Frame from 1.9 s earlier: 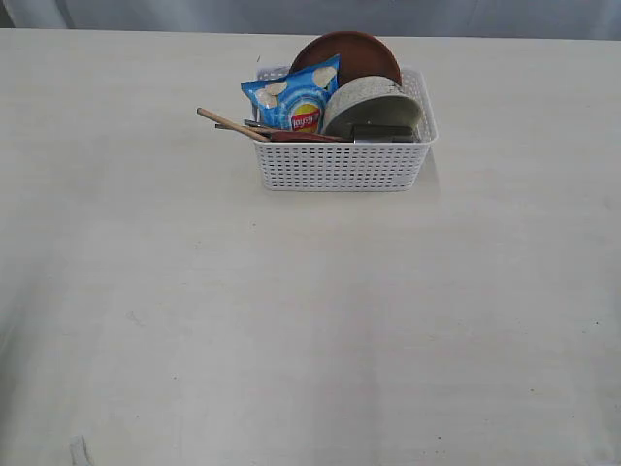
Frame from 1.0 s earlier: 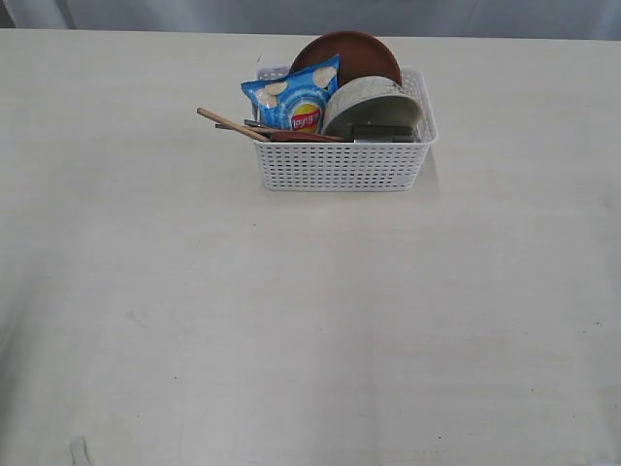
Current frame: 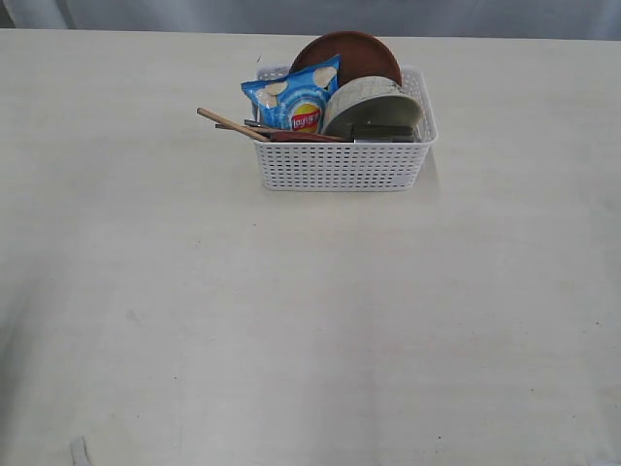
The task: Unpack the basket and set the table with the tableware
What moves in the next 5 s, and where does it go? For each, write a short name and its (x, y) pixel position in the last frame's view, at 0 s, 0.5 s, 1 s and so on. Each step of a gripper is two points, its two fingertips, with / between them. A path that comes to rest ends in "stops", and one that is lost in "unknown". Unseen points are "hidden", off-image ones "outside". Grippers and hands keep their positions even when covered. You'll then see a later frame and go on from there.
wooden chopstick: (274, 143) (274, 143) (274, 143) (274, 143) (274, 143) (274, 143) (275, 139) (283, 125) (305, 96) (354, 48) (418, 52)
wooden chopstick: (296, 136) (296, 136) (296, 136) (296, 136) (296, 136) (296, 136) (296, 135) (295, 128) (310, 98) (355, 46) (422, 49)
dark brown wooden spoon: (320, 139) (320, 139) (320, 139) (320, 139) (320, 139) (320, 139) (319, 139) (315, 140) (321, 131) (388, 116) (420, 112)
black robot gripper: outside (471, 216)/(490, 194) (412, 184)/(432, 164) (314, 144)/(332, 121) (247, 167)/(264, 129) (241, 165)/(254, 123) (252, 142)/(256, 125) (254, 114)/(257, 106) (274, 64)/(280, 57) (309, 5)/(317, 0) outside

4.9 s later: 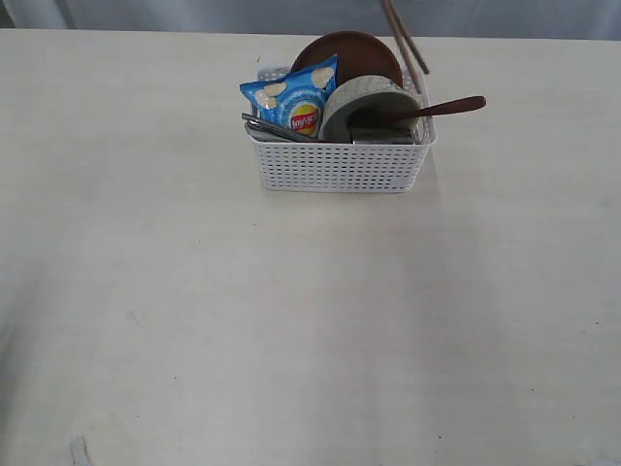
wooden chopstick: (398, 29) (498, 144) (560, 222) (558, 240) (550, 247) stops
wooden chopstick: (403, 27) (502, 136) (560, 210) (573, 222) (599, 214) (615, 194) stops
dark brown wooden spoon: (420, 112) (420, 112) (419, 111) (417, 111) (417, 111) (417, 111) (417, 110) (417, 108) (422, 93) (470, 57) (556, 79)
black robot gripper: outside outside (543, 136)/(554, 133) (533, 160)/(554, 157) (521, 134)/(555, 133) (484, 77)/(516, 75) (450, 112)/(477, 108) (446, 105)/(464, 105) (451, 77)/(461, 80) (505, 27)/(515, 31) (583, 50)/(590, 54)

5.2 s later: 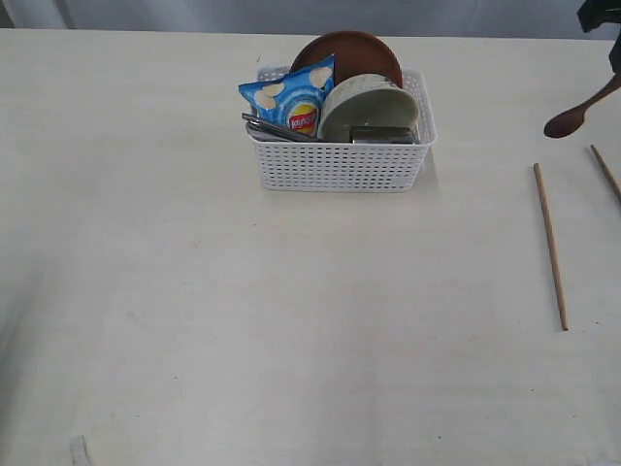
dark brown wooden spoon: (594, 100) (586, 140) (578, 180) (570, 211) (565, 207) stops
black robot gripper: (616, 73)/(619, 78) (607, 118)/(619, 119) (598, 163)/(619, 159) (576, 181)/(607, 175) (481, 107)/(513, 102) (326, 101)/(350, 87) (289, 117)/(310, 96) (283, 127)/(299, 105) (278, 138)/(288, 114) (277, 140)/(284, 118) (276, 139)/(279, 128)

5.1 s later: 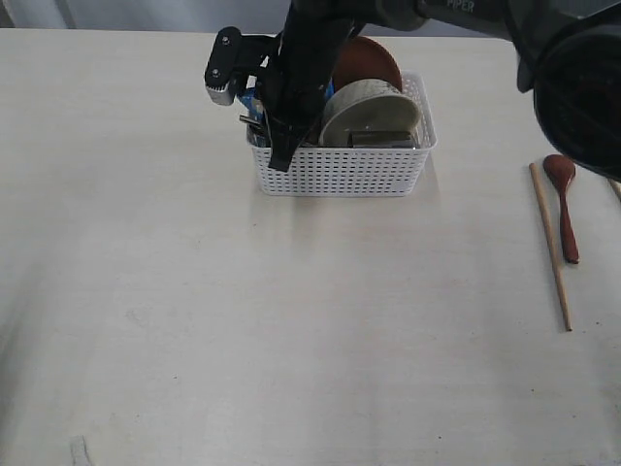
metal fork: (306, 144) (319, 119) (319, 91) (315, 54) (225, 85) (174, 224) (169, 255) (188, 259) (192, 275) stops
metal table knife: (314, 149) (325, 125) (328, 114) (312, 139) (309, 145) (309, 145) (309, 145) hidden hidden hidden (309, 145)
black robot gripper: (276, 139)/(278, 130) (285, 98)/(290, 91) (290, 64)/(296, 58) (288, 18)/(294, 13) (195, 37)/(202, 33) (139, 233)/(137, 225) (140, 284)/(133, 276) (165, 294)/(157, 287) (179, 309)/(157, 294) (215, 222)/(196, 191) (252, 124)/(253, 87)

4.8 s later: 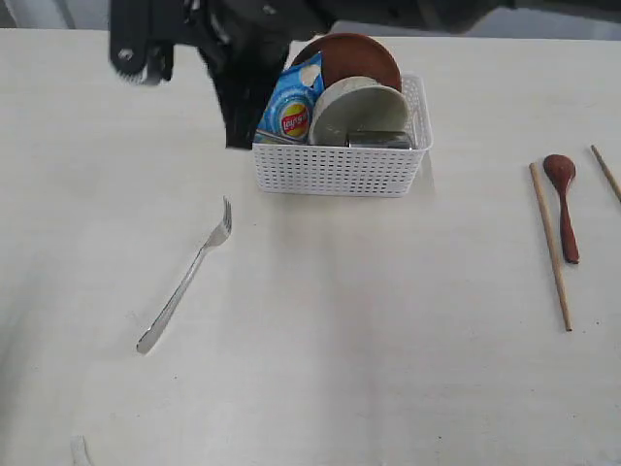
metal fork: (189, 276) (189, 276) (189, 276) (189, 276) (189, 276) (189, 276) (189, 276) (189, 276) (189, 276) (196, 275) (215, 275)
metal table knife: (309, 145) (309, 145) (309, 145) (309, 145) (310, 143) (301, 130) (224, 108) (157, 100) (126, 152) (123, 205) (171, 246)
black robot gripper: (250, 121)/(250, 83) (255, 129)/(257, 93) (260, 136)/(263, 103) (265, 141)/(269, 113) (268, 135)/(271, 122) (259, 115)/(262, 107) (198, 99)/(200, 90) (142, 96)/(144, 86) (107, 150)/(109, 140) (95, 208)/(96, 198) (140, 273)/(125, 256)

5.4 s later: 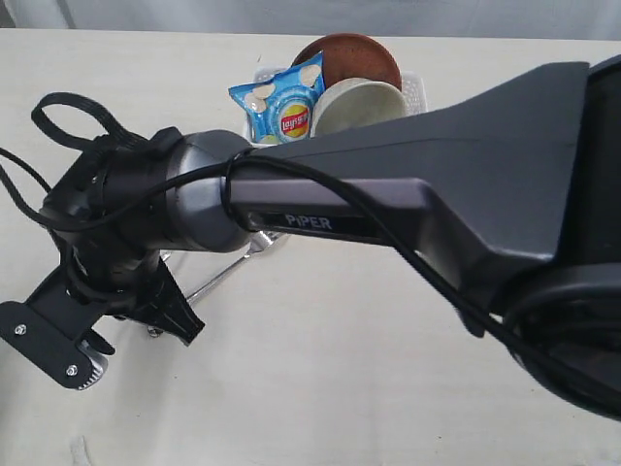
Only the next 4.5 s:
metal fork: (219, 278) (220, 278) (222, 278) (222, 279) (206, 271) (178, 261) (170, 261) (166, 260) stops
metal table knife: (155, 269) (160, 273) (166, 276) (169, 279) (168, 281) (171, 281) (176, 275) stops
black robot gripper: (143, 310)/(113, 286) (202, 284)/(185, 259) (261, 258)/(257, 232) (296, 250)/(300, 226) (265, 253)/(269, 234) (207, 239)/(212, 223) (167, 240)/(174, 224) (120, 245)/(130, 227) (124, 234)/(133, 217) (127, 223)/(137, 207)

